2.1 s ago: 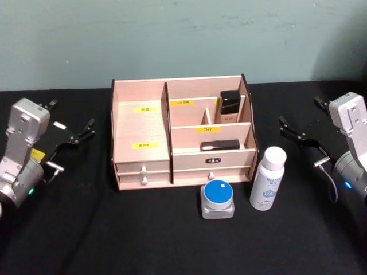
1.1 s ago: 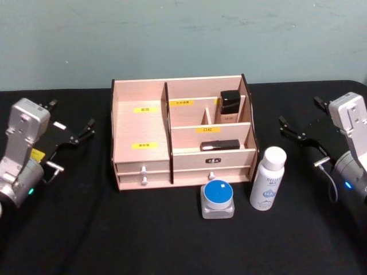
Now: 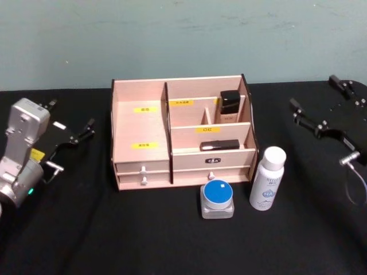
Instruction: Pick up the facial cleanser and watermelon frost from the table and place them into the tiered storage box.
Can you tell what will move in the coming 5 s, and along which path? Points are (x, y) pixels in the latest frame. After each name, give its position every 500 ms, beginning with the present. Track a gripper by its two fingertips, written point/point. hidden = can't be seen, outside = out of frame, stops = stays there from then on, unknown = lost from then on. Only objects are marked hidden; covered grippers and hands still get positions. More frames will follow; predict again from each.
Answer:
white bottle: (268, 179) (268, 179) (268, 179) (268, 179) (268, 179) (268, 179) (268, 179) (270, 177) (270, 173) (261, 150) (226, 109)
robot's right gripper: (293, 103)/(331, 81) (285, 145)/(322, 117) (280, 181)/(312, 156) (273, 191)/(303, 168) (265, 187)/(294, 165) (258, 180)/(287, 160) (256, 179)/(285, 158) (261, 175)/(279, 162) (263, 173)/(280, 161) (254, 150)/(272, 134) (213, 107)/(231, 90)

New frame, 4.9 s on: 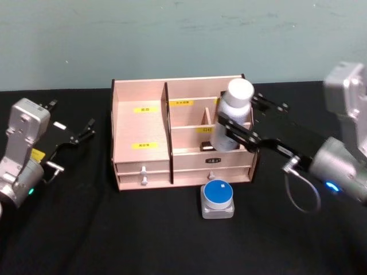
white bottle: (232, 115) (204, 91) (197, 86) (195, 92) (194, 99) (192, 103) (190, 107) stops
robot's right gripper: (221, 114)/(239, 97) (191, 90)/(209, 74) (188, 84)/(205, 69) (184, 89)/(201, 75) (184, 98)/(200, 85) (184, 103)/(200, 90) (180, 105)/(206, 84) (191, 110)/(219, 85) (210, 175)/(239, 149) (217, 197)/(246, 174) (212, 203)/(240, 180)

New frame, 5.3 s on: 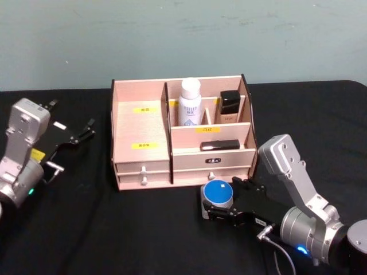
clear jar with blue lid: (217, 200) (217, 200) (217, 200) (216, 200) (215, 201) (198, 184) (173, 157) (150, 132) (148, 126) stops
robot's right gripper: (208, 205)/(235, 182) (205, 206)/(232, 183) (205, 208)/(232, 184) (208, 204)/(229, 186) (209, 203)/(228, 187) (198, 192)/(218, 174) (158, 154)/(178, 135) (142, 134)/(163, 116) (139, 128)/(159, 110) (140, 126)/(160, 109) (136, 130)/(164, 106)

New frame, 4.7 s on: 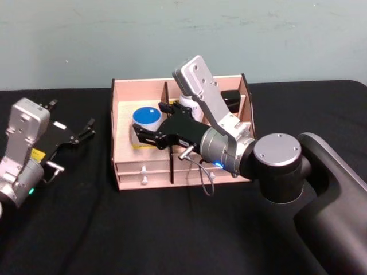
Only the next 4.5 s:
robot's right gripper: (138, 128)/(161, 108) (136, 127)/(164, 102) (157, 106)/(189, 78) (187, 101)/(222, 73) (191, 106)/(225, 79) (200, 103)/(235, 77) (212, 102)/(248, 78) (222, 102)/(259, 80) (255, 99)/(294, 80) (278, 106)/(317, 91)

